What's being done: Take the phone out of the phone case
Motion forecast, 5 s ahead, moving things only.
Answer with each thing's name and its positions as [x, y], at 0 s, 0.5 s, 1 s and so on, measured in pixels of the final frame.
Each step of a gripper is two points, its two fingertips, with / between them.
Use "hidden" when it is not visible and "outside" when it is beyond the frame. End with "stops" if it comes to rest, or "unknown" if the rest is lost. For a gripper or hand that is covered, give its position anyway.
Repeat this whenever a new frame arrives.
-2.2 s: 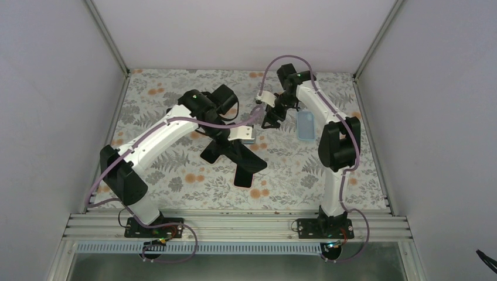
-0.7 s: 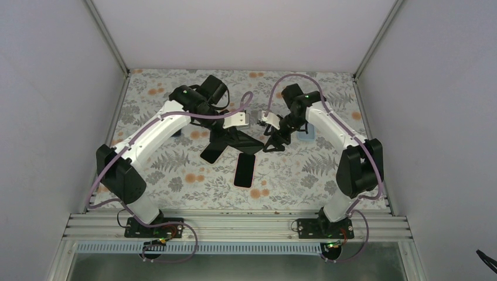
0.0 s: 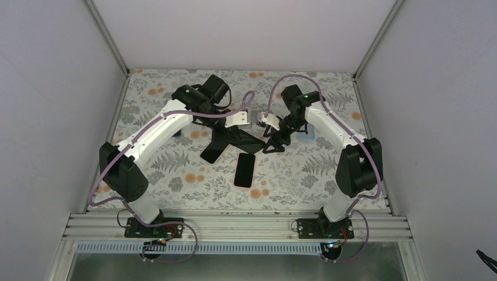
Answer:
black phone from black case: [246, 141] [246, 143] [246, 144] [246, 143] [246, 143] [246, 141] [247, 140] [248, 140] [242, 134] [238, 122] [249, 97]
black phone case: [246, 141] [246, 143] [246, 144] [246, 143] [246, 143] [246, 141] [247, 140] [248, 140] [242, 134] [238, 122] [249, 97]
robot's left gripper: [240, 139]/[240, 141] [239, 140]/[239, 142] [239, 142]/[239, 143] [240, 141]/[240, 143] [241, 141]/[240, 143] [241, 140]/[241, 142] [241, 138]/[241, 140] [243, 137]/[243, 139] [235, 130]/[236, 132] [233, 119]/[234, 122] [216, 71]/[230, 95]
robot's right gripper: [264, 152]/[265, 137] [265, 151]/[266, 137] [266, 149]/[266, 134] [268, 152]/[268, 136] [267, 151]/[267, 136] [266, 149]/[267, 134] [265, 142]/[269, 128] [257, 143]/[257, 127] [245, 136]/[246, 131] [245, 126]/[245, 124] [255, 107]/[256, 106]

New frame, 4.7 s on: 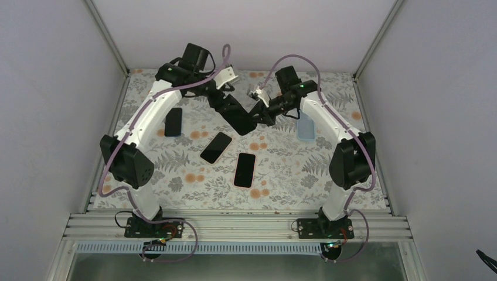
black phone from black case: [236, 115] [261, 81] [259, 52] [258, 52] [257, 54] [256, 53] [256, 48] [252, 45] [252, 46] [248, 53] [233, 70]
black phone case: [236, 115] [261, 81] [259, 52] [258, 52] [257, 54] [256, 53] [256, 48] [252, 45] [252, 46] [252, 54] [260, 74]
robot's left gripper: [234, 90]/[240, 106] [208, 58]/[228, 83] [243, 69]/[261, 89] [248, 58]/[267, 76] [247, 61]/[266, 77] [245, 60]/[265, 75] [238, 56]/[257, 67] [238, 60]/[249, 63] [247, 63]/[251, 65] [248, 67]/[249, 68] [229, 79]/[230, 80]
robot's right gripper: [246, 120]/[247, 119] [268, 90]/[268, 90] [266, 63]/[267, 63] [264, 61]/[265, 61] [262, 65]/[264, 65] [260, 65]/[262, 65] [258, 62]/[259, 61] [252, 60]/[253, 60] [253, 62]/[254, 62] [254, 64]/[256, 64] [287, 83]/[288, 82]

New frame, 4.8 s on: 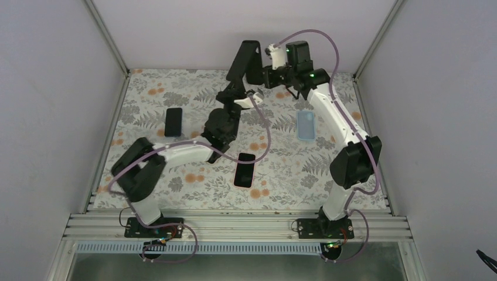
black phone from black case: [241, 61] [216, 89] [202, 108] [202, 114] stops
black phone case: [253, 63] [274, 98] [273, 119] [272, 125] stops
black phone from pink case: [245, 170] [245, 170] [245, 170] [245, 170] [245, 170] [245, 170] [245, 170] [249, 170] [258, 167] [257, 164] [258, 162]
pink phone case: [245, 170] [245, 170] [245, 170] [245, 170] [245, 170] [245, 170] [245, 170] [249, 170] [258, 167] [257, 164] [258, 162]
robot's left gripper: [238, 75]/[239, 76] [214, 96]/[215, 96] [202, 114]/[202, 115] [207, 118]/[209, 129] [206, 116]/[213, 138] [162, 93]/[181, 110] [149, 97]/[171, 110] [149, 97]/[170, 110] [154, 99]/[174, 111] [158, 103]/[177, 114] [165, 108]/[182, 119]
robot's right gripper: [260, 73]/[262, 73] [288, 106]/[290, 105] [278, 128]/[279, 128] [280, 134]/[290, 131] [276, 132]/[293, 118] [232, 158]/[242, 138] [232, 174]/[238, 152] [247, 183]/[251, 159] [256, 176]/[264, 153] [257, 174]/[264, 154] [258, 171]/[264, 156]

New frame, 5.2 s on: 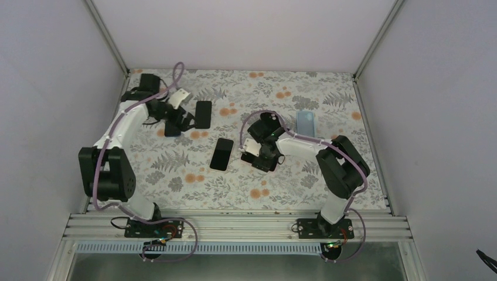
black phone from pink case: [259, 161] [245, 143] [223, 131] [223, 127] [225, 124] [230, 134] [229, 136] [231, 134] [234, 135] [237, 143] [238, 143]
pink phone case: [259, 161] [245, 143] [223, 131] [223, 127] [225, 124] [230, 134] [229, 136] [231, 134] [234, 135] [237, 143] [238, 143]
robot's left gripper: [186, 113]/[199, 124] [209, 124]/[218, 127] [218, 125]/[222, 125] [221, 126]/[221, 126] [216, 126]/[216, 126] [220, 135]/[220, 136] [220, 136]/[220, 138] [222, 134]/[222, 136] [224, 130]/[225, 132] [228, 144]/[228, 146] [226, 138]/[226, 140]
robot's right gripper: [259, 167]/[265, 151] [242, 144]/[249, 127] [227, 138]/[233, 120] [224, 137]/[232, 115] [247, 140]/[255, 118] [247, 149]/[250, 130] [248, 148]/[249, 130] [249, 144]/[251, 129] [252, 138]/[254, 123] [258, 127]/[261, 111] [261, 148]/[263, 130]

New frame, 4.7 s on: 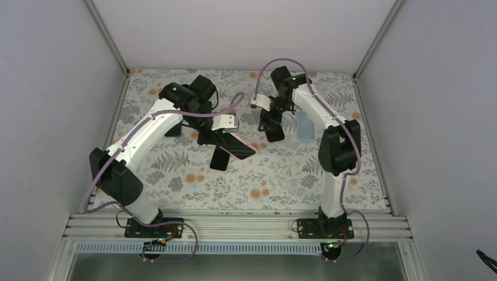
black phone from pink case: [238, 145] [238, 141] [238, 138] [238, 139] [238, 138] [239, 137] [240, 136] [241, 134] [241, 132] [239, 136] [237, 126]
pink phone case: [238, 145] [238, 141] [238, 138] [238, 139] [238, 138] [239, 137] [240, 136] [241, 134] [241, 132] [239, 136] [237, 126]
robot's left gripper: [226, 143]/[226, 145] [227, 138]/[227, 139] [227, 137]/[227, 139] [227, 137]/[227, 139] [227, 137]/[227, 139] [229, 135]/[229, 137] [228, 135]/[228, 136] [229, 134]/[229, 136] [231, 133]/[231, 135] [231, 135]/[231, 137] [227, 125]/[228, 127]
robot's right gripper: [259, 130]/[263, 115] [257, 150]/[258, 132] [255, 148]/[257, 131] [256, 147]/[259, 130] [257, 148]/[259, 132] [256, 148]/[258, 132] [257, 146]/[259, 130] [258, 143]/[260, 127] [257, 139]/[259, 123] [245, 140]/[248, 123] [239, 127]/[239, 122]

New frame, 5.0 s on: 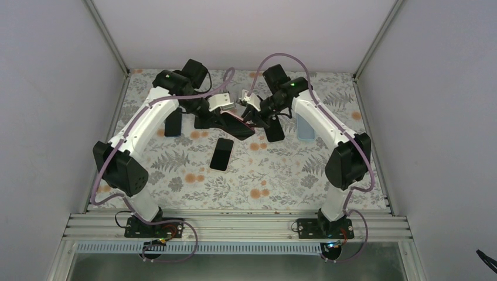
black phone from pink case: [237, 126] [233, 112] [244, 79] [244, 54] [244, 53] [243, 54] [246, 55] [252, 57] [234, 66] [220, 95] [233, 116]
pink phone case: [237, 126] [233, 112] [245, 79] [245, 54] [245, 53] [244, 54] [247, 55] [254, 57] [268, 78] [267, 141] [268, 164]
robot's left gripper: [227, 125]/[228, 126] [228, 96]/[232, 113] [206, 71]/[220, 92] [237, 78]/[253, 95] [234, 67]/[253, 80] [230, 64]/[250, 75] [233, 65]/[248, 72] [245, 67]/[246, 68] [224, 75]/[225, 76] [206, 108]/[206, 109] [229, 117]/[229, 120]
robot's right gripper: [238, 127]/[239, 122] [236, 115]/[236, 114] [251, 84]/[252, 83] [250, 60]/[252, 60] [250, 61]/[251, 60] [247, 61]/[249, 61] [248, 66]/[249, 66] [251, 66]/[252, 66] [277, 82]/[278, 81] [268, 151]/[269, 150] [275, 166]/[277, 164]

